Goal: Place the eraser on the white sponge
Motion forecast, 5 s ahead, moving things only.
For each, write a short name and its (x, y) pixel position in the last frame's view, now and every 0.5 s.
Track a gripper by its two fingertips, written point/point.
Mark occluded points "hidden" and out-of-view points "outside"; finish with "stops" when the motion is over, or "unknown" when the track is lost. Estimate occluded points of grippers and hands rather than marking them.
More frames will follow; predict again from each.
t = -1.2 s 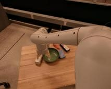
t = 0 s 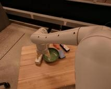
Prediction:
robot's right gripper: (38, 59)/(49, 57) (38, 59)/(49, 57) (38, 59)/(49, 57) (46, 52)/(56, 49) (51, 48)/(61, 44) (52, 48)/(62, 45) (65, 44)/(73, 40) (65, 44)/(74, 40) (66, 43)/(74, 38) (66, 44)/(72, 39) (69, 45)/(74, 40)

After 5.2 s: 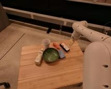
black and white eraser: (65, 47) (65, 47) (65, 47) (65, 47) (65, 47) (65, 47) (64, 46) (63, 47) (62, 50) (62, 51) (62, 51)
robot's right gripper: (69, 46)/(75, 41) (69, 46)/(75, 41) (66, 49)/(71, 44) (64, 50)/(69, 45) (64, 51)/(68, 47) (66, 49)/(67, 48) (67, 46)/(67, 46) (66, 48)/(66, 47) (64, 51)/(65, 51) (62, 54)/(65, 51) (62, 54)/(65, 50)

